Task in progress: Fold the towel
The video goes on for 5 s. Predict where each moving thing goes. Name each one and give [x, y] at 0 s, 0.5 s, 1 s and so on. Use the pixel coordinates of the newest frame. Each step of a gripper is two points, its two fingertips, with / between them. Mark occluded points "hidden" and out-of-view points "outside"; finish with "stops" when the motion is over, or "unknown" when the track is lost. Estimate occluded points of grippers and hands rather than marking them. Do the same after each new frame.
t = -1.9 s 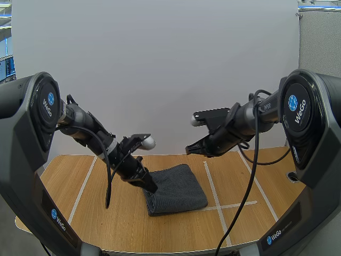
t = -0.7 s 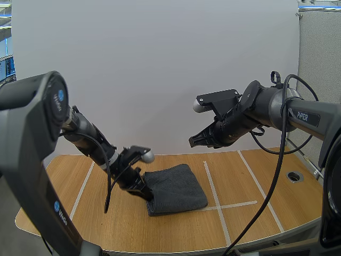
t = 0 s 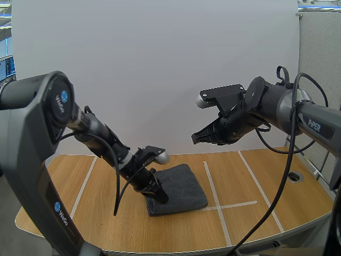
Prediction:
dark gray towel: [175, 190] [174, 190] [168, 191] [168, 191] [168, 191] [168, 191] [168, 191] [169, 192] [172, 192] [166, 190] [134, 181]
robot's left gripper: [163, 197]/[163, 197] [160, 206]/[160, 206] [151, 207]/[151, 207] [158, 201]/[159, 203] [140, 175]/[150, 181] [124, 187]/[137, 185] [129, 191]/[140, 184] [140, 192]/[151, 185] [149, 194]/[161, 187] [156, 193]/[158, 192] [138, 181]/[140, 180]
robot's right gripper: [213, 140]/[213, 140] [210, 149]/[210, 149] [204, 158]/[204, 158] [204, 156]/[204, 156] [205, 152]/[205, 152] [204, 152]/[204, 152] [207, 153]/[207, 153] stops

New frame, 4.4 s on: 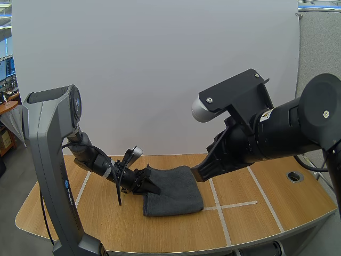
dark gray towel: [173, 192] [140, 183] [108, 174] [76, 165] [69, 166] [64, 166] [62, 165] [65, 166] stops
robot's left gripper: [156, 193]/[158, 192] [145, 183]/[147, 182] [103, 170]/[105, 169] [66, 161]/[68, 161] [58, 164]/[60, 165] [50, 159]/[52, 160] [50, 160]/[52, 162] [56, 163]/[58, 165] [50, 155]/[59, 162] [41, 124]/[52, 133] [41, 74]/[48, 79]

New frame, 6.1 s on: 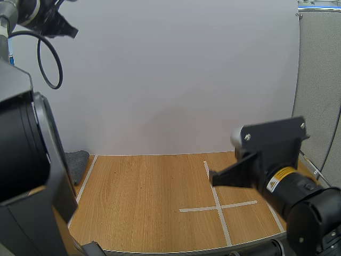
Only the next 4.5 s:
robot's left gripper: [61, 24]/[61, 24] [74, 13]/[74, 13] [96, 66]/[96, 66] [64, 102]/[64, 102] [50, 117]/[50, 117] [87, 168]/[87, 168] [91, 177]/[91, 177] [95, 189]/[95, 189] stops
robot's right gripper: [237, 159]/[237, 159] [236, 161]/[236, 161] [236, 161]/[236, 161] [236, 161]/[236, 161] [236, 161]/[236, 161] [236, 161]/[236, 161] [236, 161]/[236, 161] [236, 161]/[236, 161] [228, 200]/[228, 200] [228, 194]/[228, 194]

